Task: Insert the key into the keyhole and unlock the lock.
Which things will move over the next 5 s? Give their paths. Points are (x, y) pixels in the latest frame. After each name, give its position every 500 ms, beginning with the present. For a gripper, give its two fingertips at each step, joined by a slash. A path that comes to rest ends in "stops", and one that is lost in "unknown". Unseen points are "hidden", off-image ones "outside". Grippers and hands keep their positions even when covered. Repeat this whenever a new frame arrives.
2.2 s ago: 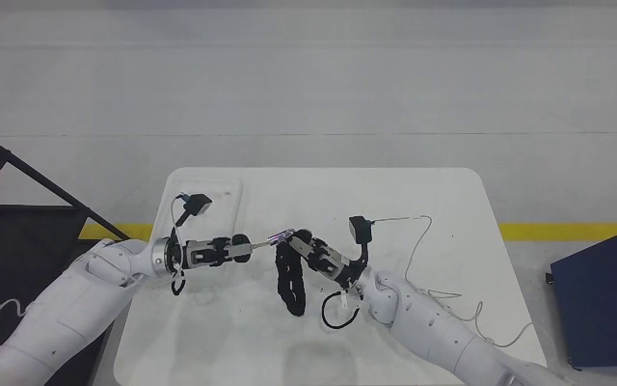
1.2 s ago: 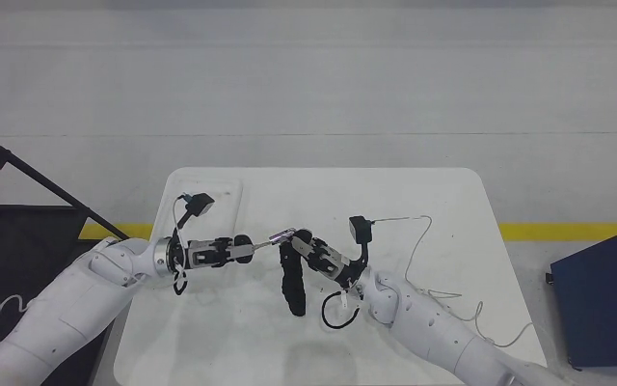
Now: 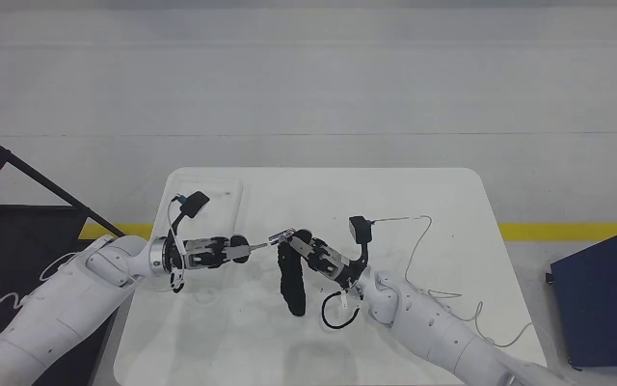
silver key: (257, 246) (259, 245) (260, 244) (260, 243) (260, 242) (260, 243) (263, 243) (264, 242) (266, 240) stops
robot's left gripper: (252, 249)/(252, 249) (252, 243)/(252, 243) (253, 246)/(253, 246) (254, 245)/(254, 245) (255, 244)/(255, 245) (254, 246)/(254, 246) (255, 246)/(255, 246) (257, 245)/(257, 245) (260, 242)/(260, 242) (264, 237)/(264, 237) (272, 238)/(272, 238)

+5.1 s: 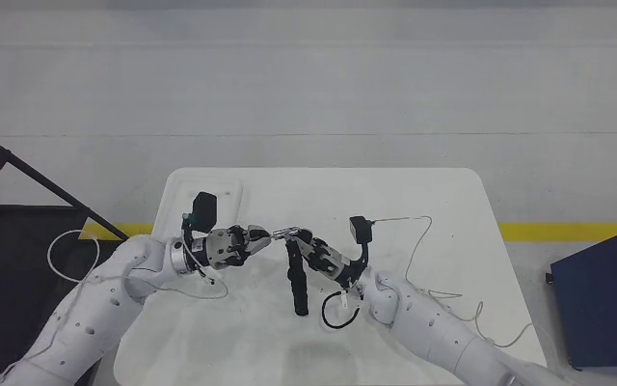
robot's left gripper: (273, 238)/(273, 239) (273, 235)/(274, 261) (255, 210)/(261, 265) (248, 225)/(228, 205) (245, 268)/(232, 202) (257, 274)/(252, 209) (266, 246)/(266, 237) (270, 241)/(270, 240) (268, 233)/(268, 233) (275, 237)/(275, 237) (269, 228)/(269, 229)

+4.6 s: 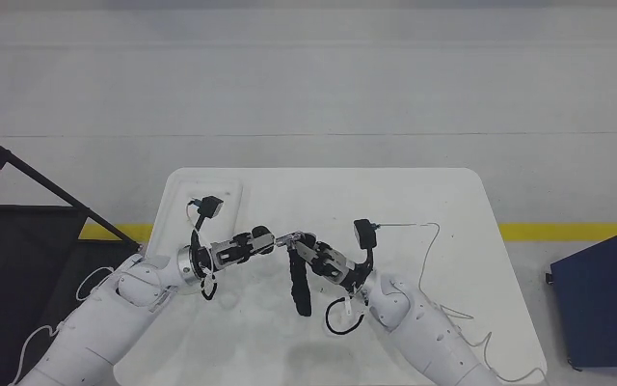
silver key: (271, 244) (265, 246) (265, 231) (265, 216) (265, 202) (252, 204) (246, 205) (249, 205) (264, 202) (302, 207) (333, 230)
black sleeved chain lock: (299, 275) (297, 274) (296, 262) (294, 250) (293, 237) (280, 238) (275, 239) (275, 238) (278, 240) (288, 251) (300, 272)
robot's left gripper: (275, 236)/(275, 236) (266, 224)/(267, 229) (251, 214)/(244, 224) (265, 227)/(255, 263) (271, 223)/(264, 259) (269, 220)/(263, 254) (273, 226)/(270, 258) (278, 238)/(279, 239) (277, 236)/(277, 237) (270, 245)/(270, 245) (261, 276)/(261, 276)
robot's right gripper: (293, 242)/(293, 241) (293, 242)/(293, 241) (307, 223)/(307, 223) (307, 208)/(308, 207) (293, 199)/(293, 199) (277, 199)/(278, 199) (272, 201)/(272, 200) (273, 203)/(273, 202) (286, 201)/(286, 201) (324, 201)/(325, 201) (348, 242)/(348, 241)

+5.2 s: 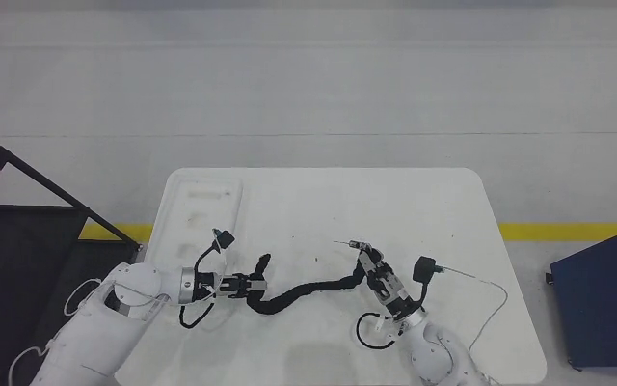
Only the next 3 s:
silver key: (342, 242) (352, 238) (333, 227) (325, 226) (320, 222) stops
black sleeved chain lock: (305, 282) (324, 297) (318, 289) (314, 287) stops
robot's left gripper: (268, 286)/(269, 285) (286, 301)/(286, 301) (286, 274)/(303, 281) (266, 224)/(288, 232) (231, 214)/(237, 224) (220, 216)/(221, 224) (216, 214)/(215, 219)
robot's right gripper: (361, 250)/(361, 250) (373, 249)/(374, 249) (351, 231)/(352, 231) (339, 230)/(339, 229) (338, 236)/(339, 236) (323, 241)/(360, 230) (324, 236)/(378, 215)

